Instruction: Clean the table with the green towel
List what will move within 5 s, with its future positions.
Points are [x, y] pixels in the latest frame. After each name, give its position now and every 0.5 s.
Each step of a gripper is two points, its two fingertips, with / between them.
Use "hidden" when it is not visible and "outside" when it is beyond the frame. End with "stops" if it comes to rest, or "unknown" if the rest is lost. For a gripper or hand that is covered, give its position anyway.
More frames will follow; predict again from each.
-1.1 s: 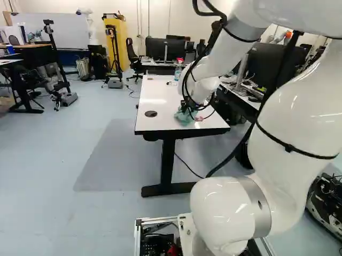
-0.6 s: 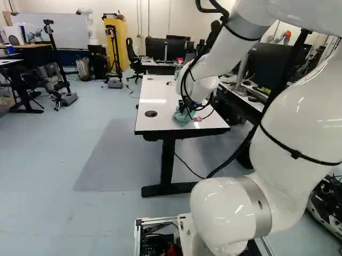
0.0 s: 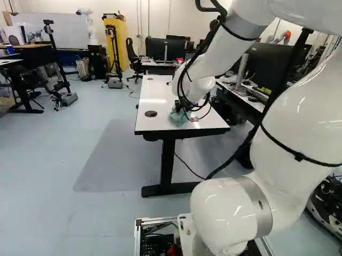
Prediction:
green towel: [180, 116] [171, 115] [163, 113] [155, 112] [153, 111] [154, 113] stops
robot's right gripper: [177, 112]/[182, 112] [169, 110]/[174, 110] [161, 110]/[166, 109] [153, 108]/[157, 108] [150, 106]/[155, 106] [145, 107]/[161, 105] [143, 106]/[163, 104] [147, 107]/[167, 105] [153, 108]/[173, 106] [162, 111]/[183, 109] [170, 114]/[192, 113]

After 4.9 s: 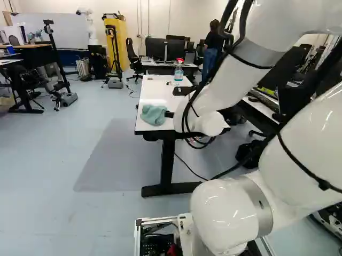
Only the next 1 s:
robot's right gripper: [168, 113]/[190, 112] [173, 116]/[196, 115] [175, 117]/[198, 117]

